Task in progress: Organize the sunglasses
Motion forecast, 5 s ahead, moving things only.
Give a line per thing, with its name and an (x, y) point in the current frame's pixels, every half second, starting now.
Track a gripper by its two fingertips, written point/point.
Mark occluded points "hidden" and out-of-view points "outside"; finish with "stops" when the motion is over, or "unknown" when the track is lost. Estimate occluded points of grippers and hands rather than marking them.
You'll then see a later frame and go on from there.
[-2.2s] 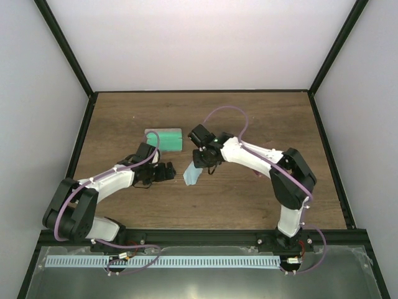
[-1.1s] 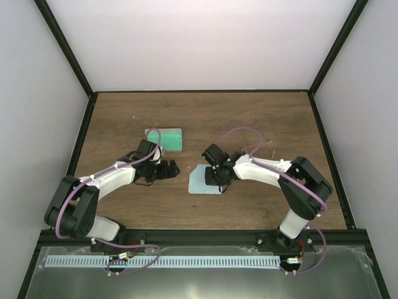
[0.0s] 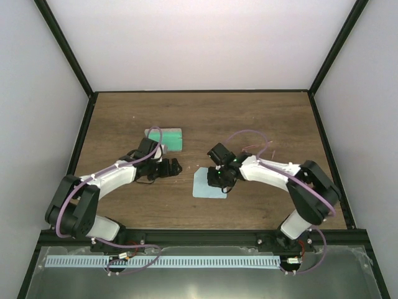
light blue cleaning cloth: (210, 183) (217, 187) (224, 189) (225, 189) (225, 189) (222, 187) (213, 181) (205, 176) (198, 174) (197, 174) (200, 176)
left gripper: (178, 174)/(182, 169) (177, 176)/(181, 171) (195, 171)/(199, 166) (214, 180)/(218, 177) (215, 184)/(219, 181) (212, 183)/(217, 180) (206, 182)/(210, 178) (199, 182)/(203, 177) (195, 176)/(198, 172) (185, 161)/(187, 157) (180, 168)/(183, 163)
right gripper: (208, 183)/(210, 186) (220, 189)/(223, 193) (228, 183)/(231, 187) (239, 180)/(242, 185) (237, 191)/(240, 194) (231, 189)/(234, 193) (224, 173)/(227, 177) (217, 157)/(219, 162) (211, 149)/(213, 154) (199, 181)/(202, 186) (203, 187)/(205, 191)

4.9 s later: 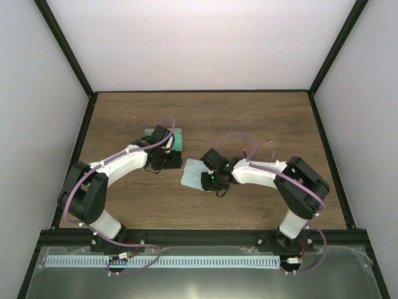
light blue cleaning cloth: (199, 176) (205, 183) (206, 185) (207, 183) stops
left gripper: (180, 168)/(182, 163) (183, 167)/(186, 162) (186, 167)/(190, 162) (187, 169)/(190, 164) (188, 170)/(193, 165) (190, 171)/(196, 166) (191, 173)/(198, 167) stops
right gripper: (202, 186)/(205, 191) (208, 191)/(210, 196) (210, 178)/(212, 182) (210, 172)/(212, 176) (213, 168)/(215, 173) (218, 164)/(220, 170) (221, 165)/(222, 170) (221, 167)/(223, 173) (221, 168)/(224, 174) stops

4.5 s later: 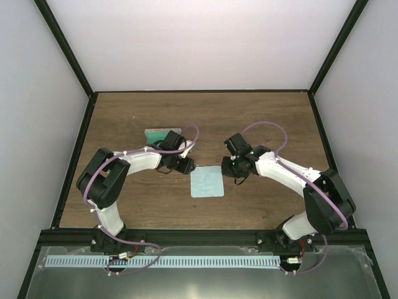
right gripper: (221, 169)/(224, 175) (222, 170)/(224, 177) (222, 172)/(224, 178) (222, 172)/(224, 178) (222, 172)/(224, 178) (221, 173)/(224, 179) (212, 163)/(216, 169) (210, 164)/(215, 168) stops

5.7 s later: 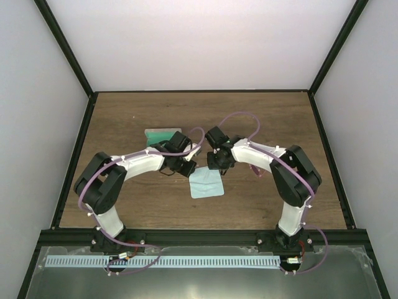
left gripper: (190, 174)/(194, 171) (190, 179)/(194, 176) (190, 183)/(194, 180) (191, 185)/(195, 182) (191, 187)/(195, 184) (191, 188)/(195, 185) (192, 189)/(195, 186) (192, 192)/(196, 188) (191, 194)/(195, 190) (190, 197)/(197, 192) (195, 194)/(202, 190)
right gripper: (209, 167)/(213, 169) (210, 171)/(213, 173) (211, 175)/(214, 177) (212, 178)/(215, 181) (213, 180)/(216, 183) (214, 183)/(217, 186) (216, 186)/(219, 188) (216, 188)/(219, 191) (216, 188)/(219, 190) (214, 184)/(218, 189) (210, 184)/(213, 188)

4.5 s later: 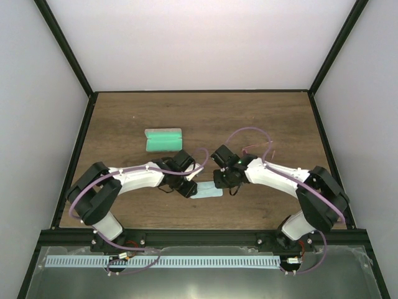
left gripper: (190, 197)/(197, 192) (194, 194)/(201, 190) (198, 191)/(205, 186) (198, 190)/(205, 186) (198, 189)/(205, 184) (198, 183)/(204, 175) (194, 191)/(199, 185) (194, 192)/(198, 186) stops
right gripper: (215, 184)/(218, 189) (210, 184)/(214, 188) (210, 189)/(213, 193) (209, 194)/(212, 198) (211, 193)/(214, 197) (213, 190)/(217, 195) stops

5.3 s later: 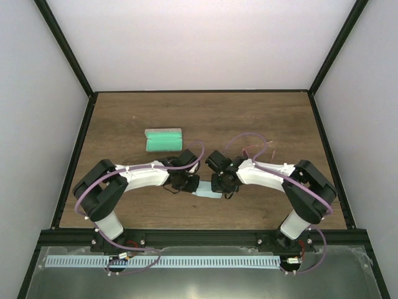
light blue cleaning cloth: (207, 189) (198, 175) (183, 152) (171, 145) (167, 145) stops
left gripper: (194, 192)/(198, 188) (190, 179)/(193, 176) (177, 156)/(180, 152) (164, 148)/(167, 145) (159, 146)/(162, 143) (156, 145)/(160, 143) (155, 145)/(159, 143) (155, 145)/(159, 143) (157, 143)/(161, 140) (161, 144)/(166, 141) (159, 146)/(163, 143)
right gripper: (212, 190)/(215, 192) (198, 171)/(202, 174) (184, 149)/(186, 151) (174, 142)/(177, 144) (173, 143)/(175, 145) (172, 143)/(175, 146) (172, 143)/(175, 145) (170, 141)/(174, 145) (168, 142)/(171, 146) (171, 146)/(174, 149) (171, 146)/(174, 149)

